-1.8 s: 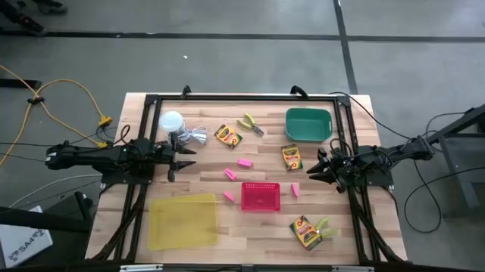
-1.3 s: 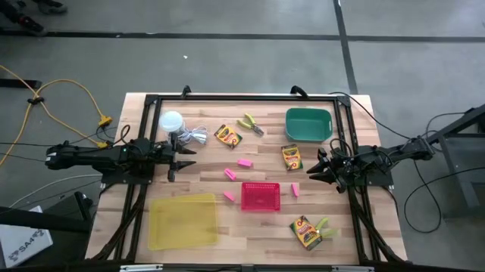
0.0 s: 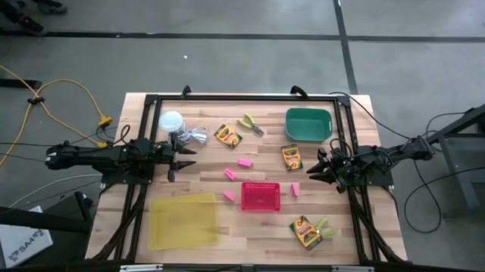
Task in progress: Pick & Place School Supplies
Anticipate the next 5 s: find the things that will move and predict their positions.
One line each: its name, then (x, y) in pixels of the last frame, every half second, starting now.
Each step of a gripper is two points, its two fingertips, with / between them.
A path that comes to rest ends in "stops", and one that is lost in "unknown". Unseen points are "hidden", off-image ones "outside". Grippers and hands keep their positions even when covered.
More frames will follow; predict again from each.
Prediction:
robot's right gripper: (308, 177)/(306, 173) (308, 176)/(306, 172) (310, 169)/(308, 164) (300, 185)/(298, 180) (302, 209)/(299, 204) (310, 220)/(308, 215) (317, 229)/(315, 224) (316, 236)/(314, 231) (310, 228)/(308, 223) (306, 225)/(305, 220) (310, 236)/(309, 231)

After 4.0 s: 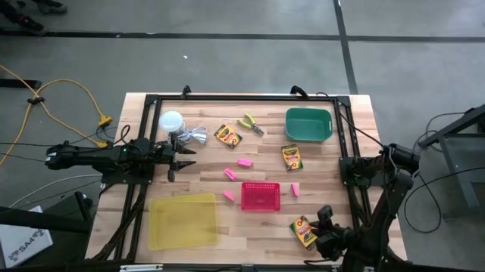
robot's right gripper: (310, 228)/(308, 223) (306, 225)/(305, 220) (310, 236)/(309, 231) (315, 244)/(314, 240) (320, 247)/(318, 243) (319, 249)/(317, 246) (317, 255)/(315, 251) (313, 252)/(311, 248) stops

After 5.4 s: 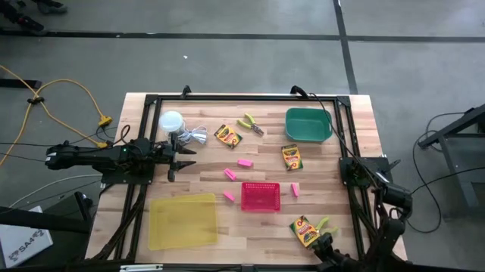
yellow crayon box: (306, 233) (305, 231) (304, 229) (303, 228) (303, 228) (303, 228) (303, 228) (303, 228) (304, 231) (302, 227) (299, 225)
robot's right gripper: (315, 246)/(313, 242) (316, 240)/(315, 236) (315, 240)/(313, 237) (315, 241)/(313, 237) (314, 240)/(313, 239) (314, 239)/(314, 239) (313, 239)/(313, 239) (313, 239)/(313, 239) (313, 242)/(313, 242) (310, 235)/(310, 235) (306, 233)/(306, 233)

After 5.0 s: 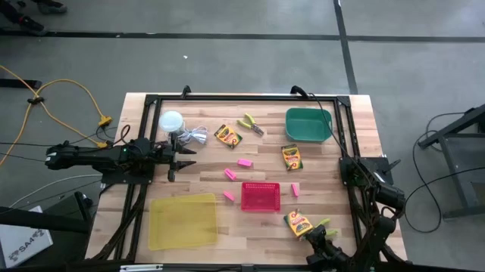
yellow crayon box: (299, 225) (299, 227) (298, 230) (294, 235) (284, 238) (273, 235) (262, 225) (247, 213) (233, 202) (226, 192) (224, 190)
robot's left gripper: (196, 154)/(196, 162) (196, 154)/(196, 162) (196, 154)/(196, 162) (196, 154)/(196, 162) (196, 154)/(196, 162) (196, 154)/(196, 162) (197, 154)/(196, 161) (196, 159)/(195, 166) (200, 177)/(197, 185) (209, 187)/(206, 197) (212, 188)/(210, 198)
robot's right gripper: (306, 233)/(306, 233) (305, 232)/(305, 232) (304, 233)/(304, 233) (298, 235)/(298, 235) (287, 236)/(287, 236) (272, 234)/(272, 234) (263, 225)/(263, 225) (248, 219)/(248, 219) (232, 204)/(232, 204) (224, 194)/(224, 194) (221, 192)/(221, 192)

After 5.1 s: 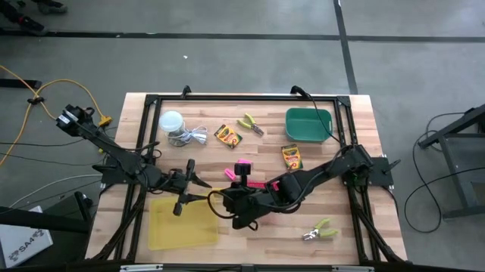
yellow crayon box: (224, 190) (218, 189) (213, 188) (213, 189) (213, 189) (213, 189) (213, 189) (212, 189) (207, 190) (202, 197) (199, 207)
robot's left gripper: (213, 188)/(210, 197) (213, 186)/(211, 196) (213, 185)/(211, 194) (212, 188)/(212, 191) (212, 189)/(212, 190) (212, 189)/(212, 190) (212, 189)/(212, 191) (212, 189)/(212, 191) (208, 194)/(208, 195) (196, 203)/(195, 205) (196, 209)/(196, 211)
robot's right gripper: (221, 191)/(221, 191) (214, 190)/(214, 190) (211, 189)/(211, 189) (211, 189)/(211, 189) (211, 189)/(211, 189) (211, 189)/(211, 189) (211, 190)/(211, 190) (209, 193)/(209, 189) (208, 196)/(208, 188) (210, 203)/(210, 194) (211, 203)/(210, 195)

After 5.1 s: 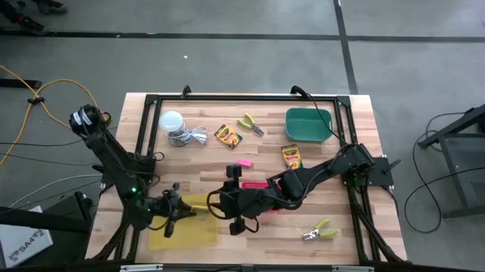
yellow crayon box: (199, 209) (199, 215) (199, 221) stops
robot's left gripper: (197, 213)/(197, 215) (195, 220)/(195, 222) (195, 220)/(195, 221) (194, 219)/(195, 223) (193, 223)/(194, 227) (194, 223)/(195, 227) (195, 223)/(196, 228) (192, 221)/(193, 225) (189, 224)/(190, 228) (195, 217)/(195, 222) (204, 189)/(204, 193)
robot's right gripper: (211, 203)/(210, 195) (212, 205)/(211, 197) (213, 209)/(213, 200) (214, 209)/(213, 200) (216, 212)/(215, 203) (218, 212)/(217, 204) (219, 214)/(218, 205) (221, 215)/(220, 207) (222, 215)/(221, 206) (229, 193)/(230, 187) (252, 173)/(254, 167)

